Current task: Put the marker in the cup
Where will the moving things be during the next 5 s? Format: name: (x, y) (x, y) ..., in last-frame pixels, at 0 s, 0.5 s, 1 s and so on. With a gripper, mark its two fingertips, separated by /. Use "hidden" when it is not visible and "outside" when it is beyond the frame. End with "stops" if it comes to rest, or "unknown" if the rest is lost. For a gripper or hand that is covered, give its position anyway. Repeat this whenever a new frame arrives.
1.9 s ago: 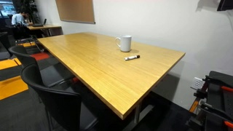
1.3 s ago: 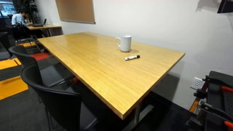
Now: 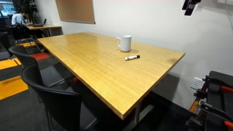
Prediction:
gripper: (183, 10)/(187, 15) (172, 15)/(179, 20) (161, 24)/(168, 31) (155, 31)/(162, 38) (153, 34)/(160, 40) (150, 39)/(157, 45) (143, 40)/(150, 45) (138, 43)/(145, 49) (136, 49)/(141, 54) (134, 53)/(140, 58) (134, 55)/(139, 60)

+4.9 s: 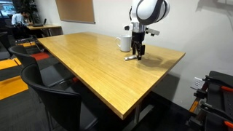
white marker with black cap: (132, 58) (132, 58) (133, 58) (133, 59) (133, 53) (134, 45) (135, 35) (138, 29) (141, 24) (142, 22) (142, 21)
gripper: (134, 55)/(139, 60) (134, 56)/(139, 60) (133, 57)/(137, 60) (135, 59)/(136, 60) (133, 54)/(134, 55) (135, 46)/(135, 47) (136, 37)/(136, 38) (139, 29)/(138, 30) (141, 24)/(141, 26) (145, 20)/(145, 22) (147, 18)/(147, 20)

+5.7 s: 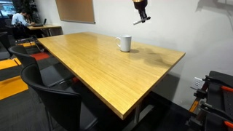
white marker with black cap: (142, 21) (139, 22) (137, 23) (136, 26) (136, 26) (134, 26) (133, 26) (132, 28) (131, 30) (128, 36) (126, 42)
gripper: (142, 21)/(143, 22) (139, 20)/(140, 22) (136, 22)/(138, 24) (136, 25)/(137, 26) (136, 26)/(137, 27) (134, 25)/(135, 26) (133, 26)/(134, 27) (132, 27)/(134, 28) (131, 29)/(133, 30) (129, 29)/(132, 31) (126, 25)/(133, 29)

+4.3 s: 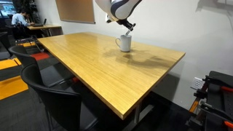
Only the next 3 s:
white marker with black cap: (130, 30) (126, 42) stops
gripper: (130, 30)/(132, 30) (127, 27)/(132, 30) (127, 20)/(134, 24) (134, 11)/(138, 18) (140, 12)/(141, 19) (140, 14)/(138, 20) (138, 18)/(134, 23)

